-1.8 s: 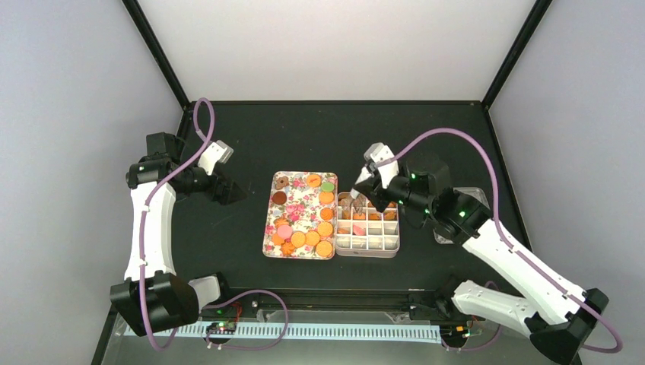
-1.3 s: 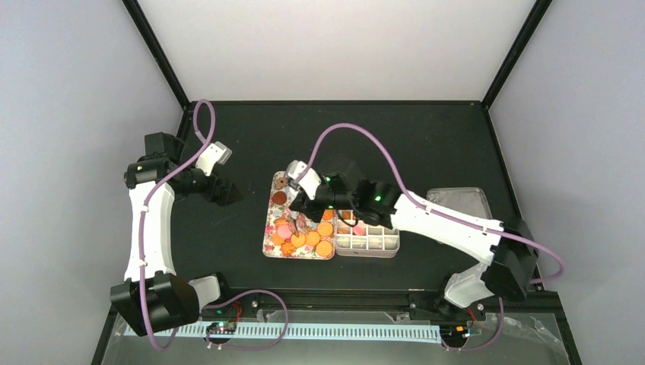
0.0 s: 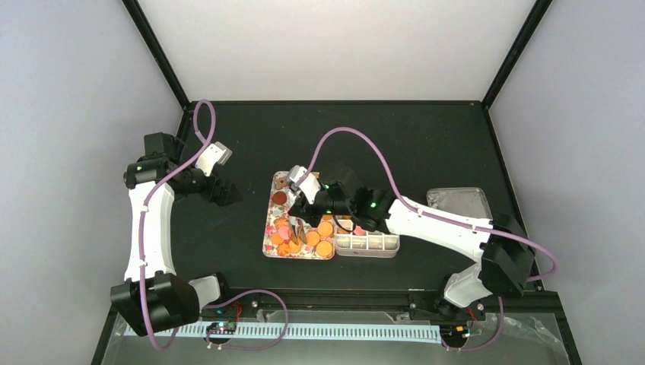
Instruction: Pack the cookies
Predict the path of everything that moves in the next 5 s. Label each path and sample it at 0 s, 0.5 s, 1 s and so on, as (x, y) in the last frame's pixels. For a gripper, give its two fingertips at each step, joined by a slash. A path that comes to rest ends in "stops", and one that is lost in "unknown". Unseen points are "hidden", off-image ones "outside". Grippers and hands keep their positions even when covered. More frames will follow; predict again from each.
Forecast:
white-handled metal tongs: (296, 222) (296, 225) (288, 228) (286, 231) (271, 231) (272, 223) (275, 217) (276, 215) (278, 214) (291, 211) (334, 202)
orange flower-shaped cookie: (283, 249) (281, 250) (278, 250) (277, 249) (279, 246) (282, 240) (286, 232) (286, 230) (287, 229) (293, 228) (312, 220)
robot's right gripper: (284, 207)/(287, 200) (283, 208)/(286, 202) (278, 206)/(281, 199) (276, 212)/(279, 205) (255, 219)/(258, 212) (258, 211)/(262, 203) (260, 212)/(264, 202) (260, 207)/(266, 196) (262, 208)/(267, 198) (270, 201)/(274, 194) (314, 180)/(319, 174)

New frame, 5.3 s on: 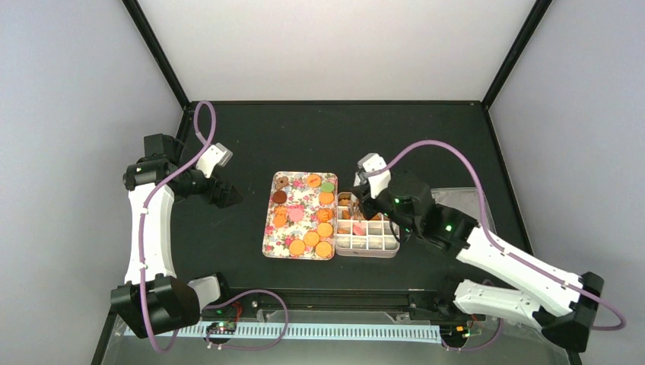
white-handled metal tongs: (357, 197) (330, 190) (319, 191) (315, 195) (314, 199) (312, 201) (312, 204) (312, 204) (312, 201) (311, 202) (325, 200)
robot's right gripper: (348, 182)/(354, 176) (316, 173)/(322, 168) (302, 173)/(307, 168) (301, 178)/(308, 172) (298, 181)/(305, 174) (297, 189)/(303, 182) (298, 190)/(304, 183) (299, 191)/(306, 183) (297, 187)/(304, 179) (297, 191)/(304, 183) (296, 191)/(302, 184)

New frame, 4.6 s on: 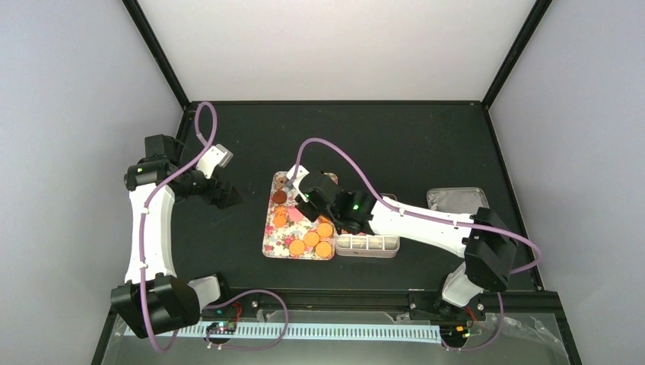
white-handled metal tongs: (310, 203) (330, 199) (349, 196) (368, 193) (383, 205) (380, 207) (379, 207) (380, 207) (377, 201) (345, 185) (307, 205)
orange flower-shaped cookie: (324, 217) (337, 215) (350, 213) (364, 211) (381, 225) (379, 226) (377, 228) stops
robot's right gripper: (296, 194)/(303, 186) (297, 190)/(303, 183) (307, 167)/(314, 160) (367, 173)/(375, 168) (375, 189)/(382, 184) (368, 191)/(377, 184) (368, 190)/(377, 182) (368, 189)/(376, 183) (368, 190)/(376, 184) (330, 164)/(336, 158) (291, 189)/(296, 183)

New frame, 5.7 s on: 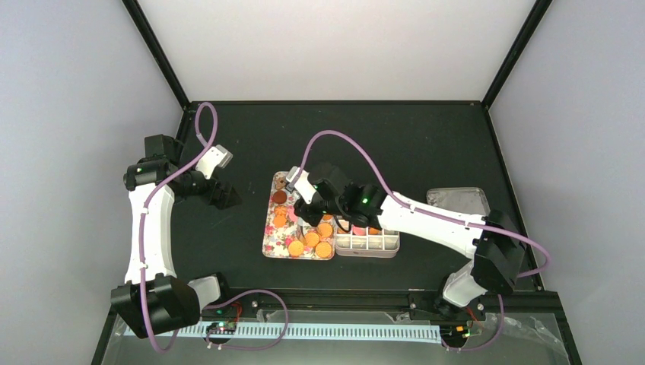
white-handled metal tongs: (302, 219) (302, 222) (300, 222) (299, 221) (302, 217) (307, 212) (306, 213) (306, 215) (292, 203) (286, 210) (285, 215)
robot's left gripper: (224, 174)/(245, 192) (224, 174)/(245, 192) (224, 174)/(245, 192) (224, 174)/(245, 192) (224, 174)/(245, 192) (224, 174)/(244, 192) (224, 174)/(244, 192) (224, 174)/(245, 192) (251, 184)/(263, 210) (277, 208)/(275, 232) (281, 232)/(280, 234)
robot's right gripper: (289, 208)/(295, 197) (289, 209)/(294, 201) (284, 218)/(289, 208) (287, 218)/(293, 207) (290, 211)/(294, 204) (297, 195)/(301, 189) (295, 199)/(299, 194) (290, 210)/(294, 204) (290, 198)/(293, 191) (286, 208)/(286, 199) (279, 216)/(277, 208)

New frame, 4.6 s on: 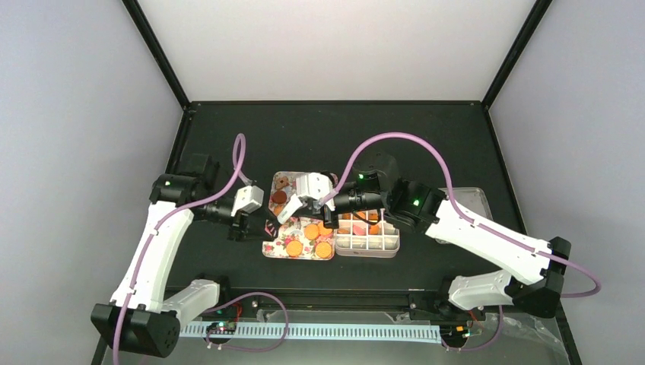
white-handled metal tongs: (286, 214) (285, 215) (282, 203) (283, 200) (284, 201) (284, 201) (285, 204) (303, 209) (308, 210) stops
robot's left gripper: (279, 213)/(277, 232) (280, 235)/(280, 237) (281, 221)/(281, 222) (283, 219)/(283, 220) (283, 219)/(283, 220) (283, 219)/(283, 220) (283, 219)/(283, 221) (278, 204)/(281, 227) (267, 196)/(275, 217) (256, 191)/(267, 209) (257, 187)/(268, 206)
robot's right gripper: (285, 212)/(285, 203) (278, 211)/(277, 204) (293, 233)/(293, 194) (284, 193)/(288, 156) (280, 201)/(282, 178) (278, 199)/(279, 182) (276, 195)/(277, 182) (294, 204)/(298, 194) (299, 196)/(305, 185) (293, 202)/(299, 190) (291, 207)/(296, 197)

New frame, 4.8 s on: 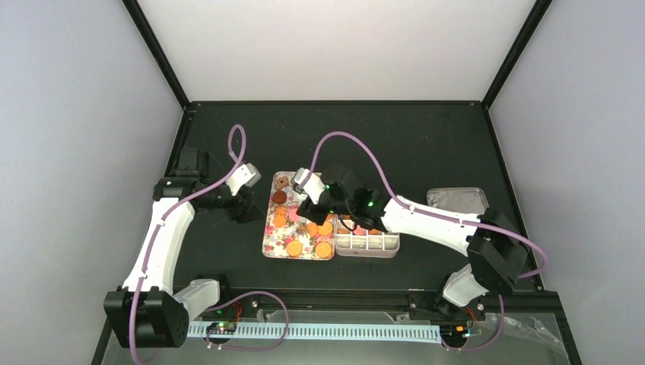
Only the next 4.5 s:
white-handled metal tongs: (308, 214) (311, 211) (328, 202) (368, 194) (379, 202) (388, 210) (392, 219) stops
round orange cookie: (312, 229) (313, 227) (332, 218) (371, 207) (384, 218) (393, 227) stops
robot's right gripper: (291, 207)/(298, 195) (291, 207)/(296, 197) (308, 187)/(314, 178) (363, 177)/(372, 171) (378, 190)/(388, 184) (376, 193)/(390, 184) (382, 189)/(394, 182) (395, 174)/(417, 167) (410, 212)/(432, 204) (403, 225)/(419, 220)

